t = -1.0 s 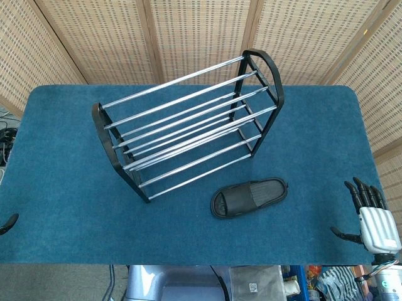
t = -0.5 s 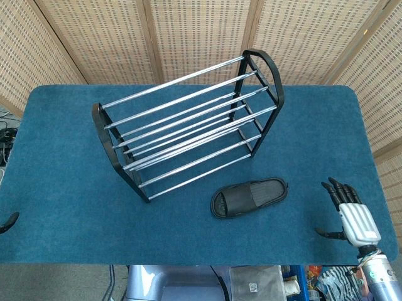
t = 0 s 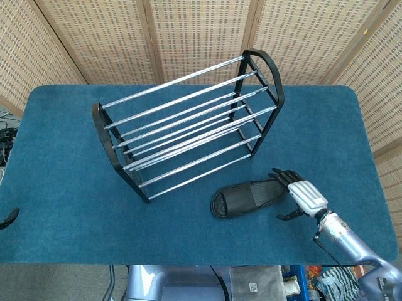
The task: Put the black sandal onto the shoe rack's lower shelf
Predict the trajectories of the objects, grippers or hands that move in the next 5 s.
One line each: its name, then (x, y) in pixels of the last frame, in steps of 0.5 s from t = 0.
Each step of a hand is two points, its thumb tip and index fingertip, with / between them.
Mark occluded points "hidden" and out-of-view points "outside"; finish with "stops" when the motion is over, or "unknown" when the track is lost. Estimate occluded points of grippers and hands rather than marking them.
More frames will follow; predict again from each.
black sandal: (249, 198) (249, 198) (249, 198) (247, 201) (248, 194) (237, 180) (209, 174) (203, 162) (208, 154) (218, 148) (221, 145)
right robot hand: (277, 217)/(268, 174) (267, 211)/(252, 174) (269, 210)/(254, 175) (268, 210)/(257, 184) (269, 207)/(261, 181) (257, 197)/(253, 169) (228, 194)/(227, 168) (220, 184)/(224, 159) (223, 179)/(229, 156) (229, 175)/(238, 154) (229, 173)/(240, 152)

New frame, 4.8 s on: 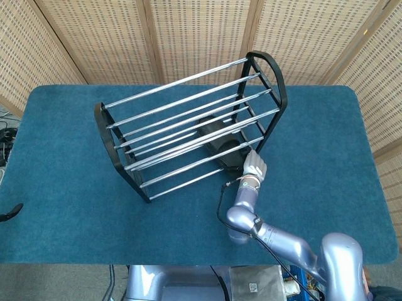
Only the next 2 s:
left robot hand: (22, 204)/(0, 164) (21, 204)/(0, 164) (21, 205)/(0, 166) (22, 208)/(0, 167) (29, 210)/(14, 166)
right robot hand: (231, 173)/(241, 152) (227, 173)/(239, 151) (225, 174)/(242, 147) (219, 184)/(237, 151) (254, 207)/(251, 166)

